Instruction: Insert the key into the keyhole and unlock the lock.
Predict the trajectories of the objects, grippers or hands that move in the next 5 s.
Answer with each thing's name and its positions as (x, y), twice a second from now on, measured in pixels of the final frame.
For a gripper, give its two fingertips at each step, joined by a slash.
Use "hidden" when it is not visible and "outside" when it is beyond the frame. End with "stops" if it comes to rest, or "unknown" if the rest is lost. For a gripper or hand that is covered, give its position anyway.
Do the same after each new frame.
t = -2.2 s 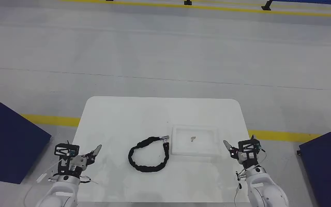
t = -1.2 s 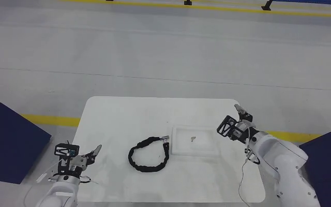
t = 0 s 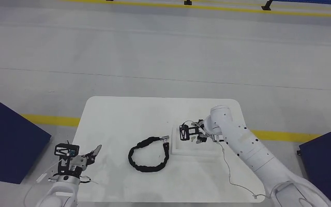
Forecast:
small metal key: (193, 139) (193, 139) (193, 138) (194, 139) (198, 141) (202, 143) (203, 144) (203, 142) (206, 140) (211, 145) (215, 148)
clear plastic tray: (195, 141) (195, 141) (196, 140) (197, 140) (201, 141) (205, 143) (201, 146) (197, 146) stops
robot's right gripper: (198, 145)/(195, 123) (194, 144)/(192, 132) (193, 144)/(192, 136) (193, 139)/(192, 139) (195, 137)/(195, 136) (202, 144)/(202, 144) (201, 145)/(201, 145) (199, 145)/(199, 145) (209, 136)/(209, 136) (215, 148)/(215, 148) (217, 148)/(217, 148)

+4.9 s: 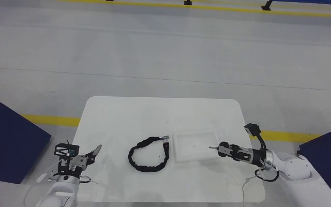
black-sleeved chain lock: (149, 154) (149, 154) (149, 154) (149, 154) (149, 154) (149, 154) (149, 154) (149, 154) (149, 153) (149, 148) (149, 143)
robot's left gripper: (69, 141)/(103, 145) (69, 140)/(103, 145) (100, 114)/(127, 131) (136, 119)/(148, 144) (146, 126)/(154, 150) (148, 130)/(157, 153) (148, 132)/(156, 151) (151, 139)/(153, 143) (151, 139)/(152, 140) (150, 129)/(151, 130) (150, 119)/(150, 121)

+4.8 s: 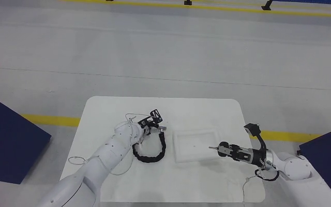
black-sleeved chain lock: (149, 144) (148, 142) (147, 145) (146, 147) (145, 148) (144, 148) (144, 148) (144, 146) (142, 141) (144, 141) (149, 145)
robot's left gripper: (151, 124)/(152, 125) (149, 120)/(150, 121) (144, 131)/(144, 131) (142, 138)/(142, 138) (138, 133)/(144, 142) (136, 132)/(143, 141) (135, 131)/(142, 139) (139, 132)/(140, 134) (139, 122)/(140, 123) (139, 120)/(139, 121) (149, 130)/(149, 131)

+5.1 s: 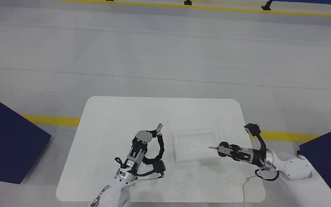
black-sleeved chain lock: (150, 145) (155, 154) (160, 163) (164, 168) (166, 171) (169, 174) (168, 174) (166, 172) (162, 167) (161, 165) (159, 164)
robot's left gripper: (149, 130)/(149, 131) (156, 136)/(156, 136) (161, 154)/(161, 154) (165, 159)/(166, 159) (168, 163)/(169, 163) (170, 164)/(171, 164) (168, 163)/(169, 163) (167, 157)/(168, 158) (159, 152)/(161, 153) (158, 151)/(159, 151) (154, 149)/(156, 150)

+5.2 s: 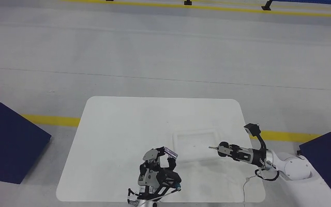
small metal key: (215, 148) (213, 149) (209, 152) (199, 162) (189, 157) (185, 153) (184, 151) (184, 150) (184, 150) (183, 149) (179, 148)
robot's left gripper: (154, 148)/(156, 149) (155, 146)/(157, 147) (147, 146)/(149, 147) (149, 144)/(151, 145) (152, 144)/(154, 145) (155, 145)/(156, 146) (156, 145)/(157, 146) (155, 145)/(156, 145) (148, 145)/(150, 145) stops
robot's right gripper: (217, 148)/(217, 148) (217, 148)/(217, 148) (212, 152)/(212, 151) (202, 162)/(202, 161) (191, 156)/(191, 156) (188, 153)/(188, 153) (187, 151)/(187, 150) (187, 149)/(187, 149) (187, 149)/(187, 149) (185, 149)/(185, 149) (182, 147)/(182, 147)

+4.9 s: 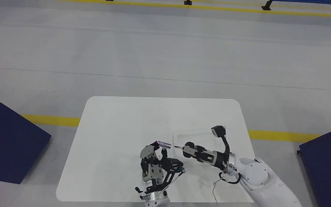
small metal key: (180, 147) (178, 148) (177, 148) (177, 148) (177, 148) (176, 148) (175, 147) (175, 147) (173, 146) (173, 144) (177, 141)
robot's right gripper: (182, 147)/(182, 147) (180, 148)/(180, 148) (180, 148)/(180, 148) (180, 149)/(180, 149) (180, 148)/(180, 148) (179, 148)/(179, 148) (178, 147)/(178, 147) (175, 148)/(175, 147) (174, 146)/(174, 146) (175, 145)/(175, 145) (178, 143)/(178, 143)

